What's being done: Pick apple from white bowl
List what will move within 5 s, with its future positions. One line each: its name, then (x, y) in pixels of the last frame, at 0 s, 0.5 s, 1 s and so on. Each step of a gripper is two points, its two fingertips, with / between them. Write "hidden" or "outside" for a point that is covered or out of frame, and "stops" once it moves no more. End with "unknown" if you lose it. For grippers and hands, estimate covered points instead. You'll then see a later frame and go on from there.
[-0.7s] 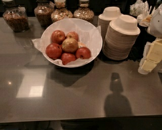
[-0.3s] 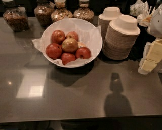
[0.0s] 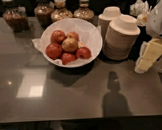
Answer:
yellow-fingered robot gripper: (138, 71)/(137, 22) (126, 71)/(124, 25) (122, 71)/(119, 25) (114, 67)/(114, 23) (104, 63)/(107, 20) (94, 59)/(97, 17) (83, 52)/(88, 9) (78, 50)/(82, 9) (75, 52)/(79, 16) (74, 55)/(76, 25) (71, 55)/(73, 28)

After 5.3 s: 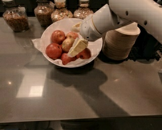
yellow-red apple: (70, 45) (70, 45) (70, 45) (70, 45) (70, 45) (70, 45) (70, 45) (70, 45) (70, 45) (65, 39) (61, 29)
yellow-fingered robot gripper: (69, 55)/(71, 29) (67, 53)/(69, 31) (67, 53)/(68, 32) (67, 54)/(68, 35) (67, 54)/(69, 36) (67, 54)/(69, 36) (67, 53)/(69, 37) (67, 52)/(68, 37) (66, 51)/(68, 37) (62, 46)/(63, 31) (59, 38)/(58, 20)

